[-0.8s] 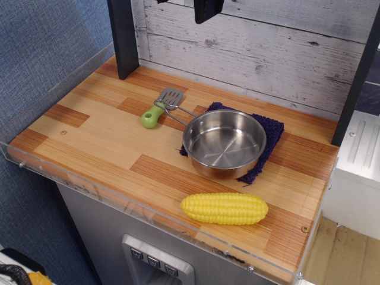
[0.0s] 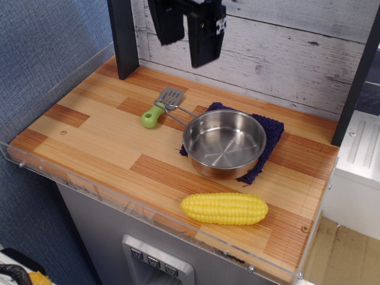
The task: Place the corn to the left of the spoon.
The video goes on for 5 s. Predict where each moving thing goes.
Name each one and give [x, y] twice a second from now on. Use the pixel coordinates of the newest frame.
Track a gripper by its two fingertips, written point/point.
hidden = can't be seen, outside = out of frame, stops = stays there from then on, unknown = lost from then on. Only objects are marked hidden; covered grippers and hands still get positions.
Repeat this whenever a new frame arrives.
yellow toy corn: [224, 208] [224, 208] [224, 208] [224, 208] [224, 208] [224, 208] [224, 208] [225, 216] [229, 213] [247, 172] [300, 49]
black robot gripper: [170, 42]/[204, 64] [179, 94]/[209, 124] [224, 145]/[255, 184] [254, 179]/[283, 223] [237, 171]/[263, 211] [227, 184]/[251, 225] [222, 191]/[246, 231] [225, 201]/[251, 241] [235, 198]/[258, 233] [261, 152]/[284, 185] [306, 31]/[337, 58]

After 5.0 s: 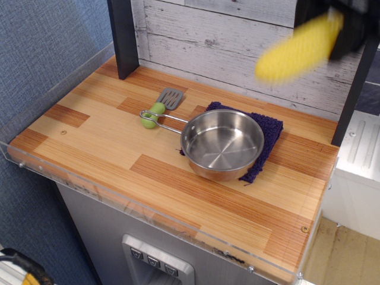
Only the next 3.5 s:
yellow toy corn: [300, 49] [209, 46] [131, 52] [86, 71] [100, 94] [111, 113] [113, 116] [113, 116]
black robot gripper: [306, 31]/[337, 58] [215, 29]/[243, 55] [136, 36]/[162, 58] [89, 57]/[115, 72] [101, 83]/[126, 96] [110, 104]/[135, 116] [108, 106]/[141, 122] [106, 48]/[146, 65]

